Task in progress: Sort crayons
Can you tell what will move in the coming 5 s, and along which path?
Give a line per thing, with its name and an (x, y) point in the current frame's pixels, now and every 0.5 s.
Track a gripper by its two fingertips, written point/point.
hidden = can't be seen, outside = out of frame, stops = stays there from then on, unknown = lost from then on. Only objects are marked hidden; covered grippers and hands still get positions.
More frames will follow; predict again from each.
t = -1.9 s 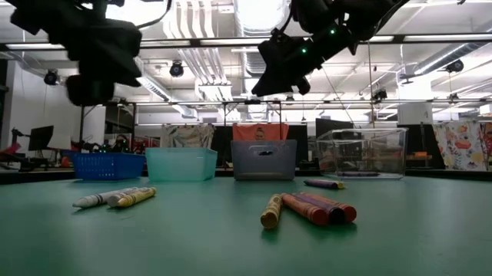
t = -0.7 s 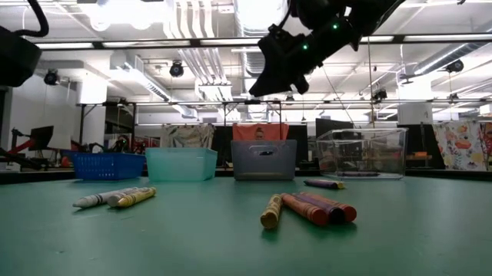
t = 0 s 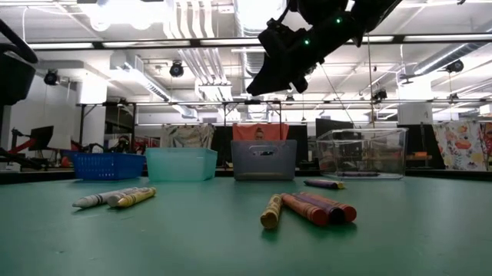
yellow crayon: hidden hidden (42, 97) (152, 33) (203, 23) (207, 26) (211, 28) (253, 92) (269, 151) (264, 174) (260, 175)
robot's left gripper: outside outside (41, 97)/(41, 97) outside (206, 17)/(206, 17) (212, 18)/(212, 18) (211, 21)/(211, 18) (189, 33)/(191, 30) (189, 40)/(191, 35) (185, 68)/(187, 64) (182, 88)/(181, 81)
robot's right gripper: (248, 92)/(251, 94) (247, 91)/(250, 93) (250, 63)/(251, 66) (233, 29)/(235, 32) outside/(224, 1) (204, 2)/(209, 9) (208, 6)/(208, 6) (244, 84)/(244, 84) (261, 123)/(265, 123) (253, 105)/(258, 107) (244, 94)/(248, 96)

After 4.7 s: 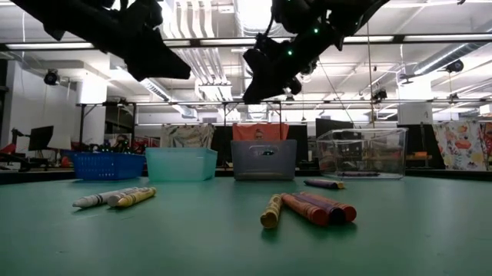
white crayon: hidden hidden hidden hidden hidden hidden (337, 184) (308, 134) (242, 51) (225, 35) (224, 35)
purple crayon: (321, 184) (321, 184) (321, 184) (321, 184) (321, 184) (314, 184) (303, 185) stops
robot's left gripper: (188, 75)/(189, 70) (171, 102)/(171, 95) (176, 96)/(176, 89) (192, 75)/(192, 70) (196, 68)/(196, 64) (196, 67)/(197, 64) (196, 67)/(197, 63) (199, 42)/(195, 35) (197, 13)/(191, 4) (206, 13)/(202, 3) (225, 15)/(221, 6)
robot's right gripper: (245, 100)/(250, 101) (254, 97)/(258, 99) (301, 116)/(306, 119) (323, 133)/(330, 135) (326, 165)/(334, 164) (326, 182)/(334, 180) (329, 188)/(333, 187) (310, 145)/(310, 145) (234, 40)/(234, 40) (222, 30)/(222, 30) (222, 30)/(222, 30)

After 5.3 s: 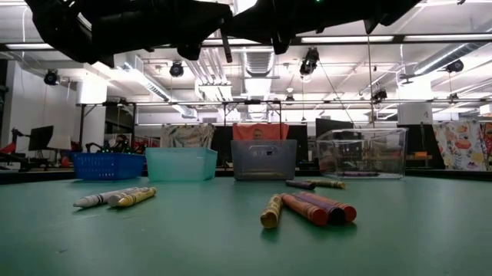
white crayon: (224, 35) (223, 43) (208, 97) (196, 140) hidden hidden hidden hidden hidden hidden hidden
robot's left gripper: (230, 14)/(228, 11) (229, 19)/(228, 19) (202, 110)/(202, 110) (197, 142)/(197, 142) (194, 148)/(195, 148) (195, 142)/(196, 143) (205, 95)/(205, 94) (196, 64)/(195, 61) (192, 62)/(191, 58) (192, 66)/(192, 62) (192, 66)/(192, 62)
robot's right gripper: (222, 31)/(222, 31) (227, 29)/(230, 34) (234, 35)/(239, 40) (235, 37)/(239, 42) (235, 38)/(240, 43) (236, 40)/(241, 45) (255, 62)/(262, 69) (269, 101)/(278, 106) (303, 153)/(313, 153) (315, 181)/(323, 179) (323, 188)/(324, 187)

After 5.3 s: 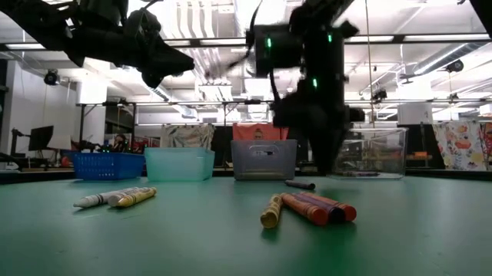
yellow crayon: (326, 175) (305, 170) (284, 165) (264, 159) (264, 166) (264, 173) stops
robot's left gripper: (192, 66)/(192, 62) (192, 63)/(191, 59) (187, 48)/(186, 44) (184, 51)/(184, 48) (184, 53)/(184, 50) (184, 53)/(184, 50) (186, 56)/(186, 52) stops
robot's right gripper: (326, 174)/(326, 174) (289, 107)/(289, 107) (256, 107)/(256, 107) (260, 148)/(261, 148) (259, 152)/(262, 152) (252, 135)/(259, 137) (263, 93)/(268, 98) (302, 80)/(307, 86) (288, 105)/(297, 108) (289, 148)/(298, 148) (295, 187)/(303, 184)

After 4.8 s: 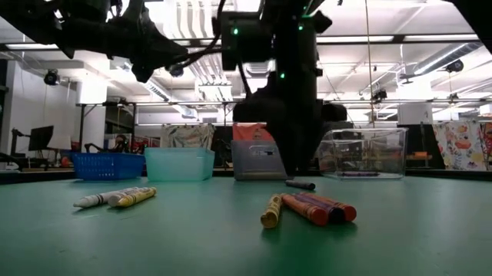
purple crayon: (301, 185) (298, 185) (282, 164) (277, 117) (317, 113) (335, 127) (346, 141) (355, 156) (355, 172) stops
robot's left gripper: (186, 57)/(186, 53) (186, 58)/(186, 54) (186, 59)/(186, 55) (186, 60)/(186, 56) (185, 61)/(186, 57) (185, 61)/(186, 57) (185, 61)/(186, 57) (185, 61)/(186, 57) (185, 62)/(186, 57) (186, 52)/(186, 45) (158, 49)/(158, 42)
robot's right gripper: (294, 172)/(302, 170) (296, 194)/(300, 192) (287, 178)/(287, 178) (272, 114)/(272, 114) (316, 108)/(316, 108) (356, 135)/(356, 135) (358, 150)/(358, 149) (354, 151)/(359, 149) (343, 130)/(349, 129) (317, 84)/(320, 85) (321, 61)/(322, 65)

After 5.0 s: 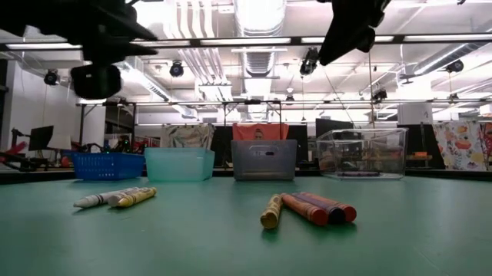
white crayon: (105, 198) (105, 198) (105, 198) (101, 198) (98, 197) (95, 197) (89, 191) (100, 167) (136, 116) (175, 113) hidden
robot's left gripper: (158, 49)/(158, 42) (119, 101)/(122, 94) (94, 142)/(99, 139) (106, 168)/(117, 163) (110, 179)/(124, 175) (102, 191)/(115, 189) (99, 191)/(100, 191) (92, 154)/(92, 154) (139, 88)/(139, 88) (179, 109)/(179, 109) (183, 153)/(183, 153)
robot's right gripper: (321, 61)/(322, 65) (325, 65)/(325, 69) (325, 65)/(326, 69) (324, 64)/(325, 68) (321, 62)/(322, 66) (321, 61)/(321, 66) (321, 62)/(321, 67) (321, 62)/(322, 67) (315, 57)/(316, 62) (312, 56)/(313, 61) (311, 55)/(312, 59)

